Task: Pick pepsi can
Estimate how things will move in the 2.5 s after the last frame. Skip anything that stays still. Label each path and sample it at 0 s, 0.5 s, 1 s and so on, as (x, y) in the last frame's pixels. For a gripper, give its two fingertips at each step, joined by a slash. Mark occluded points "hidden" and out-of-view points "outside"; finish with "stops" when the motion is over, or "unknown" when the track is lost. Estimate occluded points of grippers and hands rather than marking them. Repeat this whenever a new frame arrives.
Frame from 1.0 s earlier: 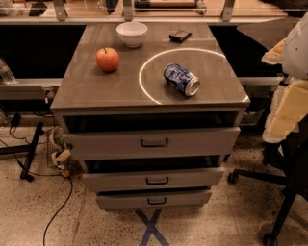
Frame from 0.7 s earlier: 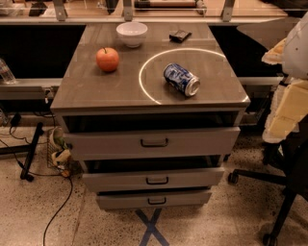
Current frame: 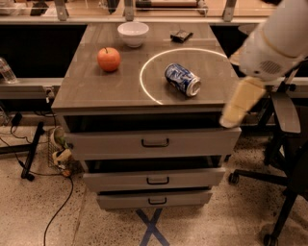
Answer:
blue pepsi can: (182, 80) (182, 80) (182, 80) (181, 80) (180, 80) (175, 64)
robot gripper: (227, 124)/(231, 60) (197, 109)/(211, 59) (186, 102)/(203, 64) (182, 98)/(198, 71) (183, 97)/(194, 77) (182, 84)/(191, 60)

